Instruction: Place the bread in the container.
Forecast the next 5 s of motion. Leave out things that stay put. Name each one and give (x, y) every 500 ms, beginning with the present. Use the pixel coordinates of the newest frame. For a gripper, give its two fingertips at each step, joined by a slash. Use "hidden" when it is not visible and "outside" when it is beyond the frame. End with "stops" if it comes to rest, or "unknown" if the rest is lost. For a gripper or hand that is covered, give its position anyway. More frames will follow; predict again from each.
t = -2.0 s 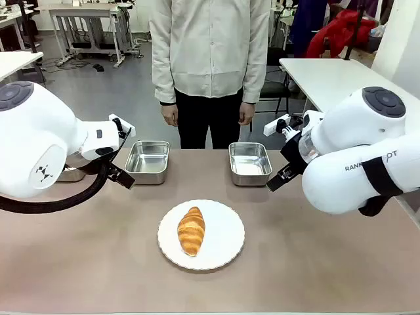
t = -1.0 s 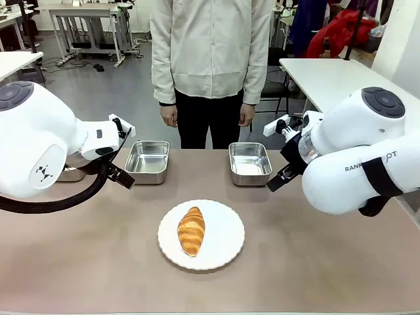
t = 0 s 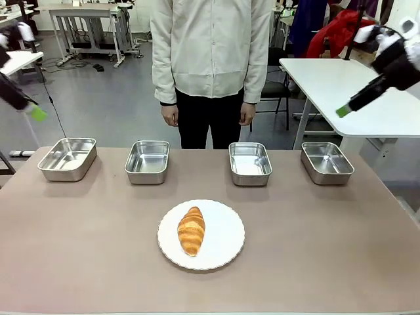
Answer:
robot's left gripper: (50, 122)/(42, 111) (11, 130)/(14, 112) (6, 125)/(8, 109) outside outside outside outside stops
robot's right gripper: (351, 103)/(336, 114) (350, 109)/(346, 123) (360, 107)/(355, 120) (399, 88)/(396, 97) (407, 91)/(405, 97) (411, 88)/(408, 94) (413, 84)/(410, 89) stops

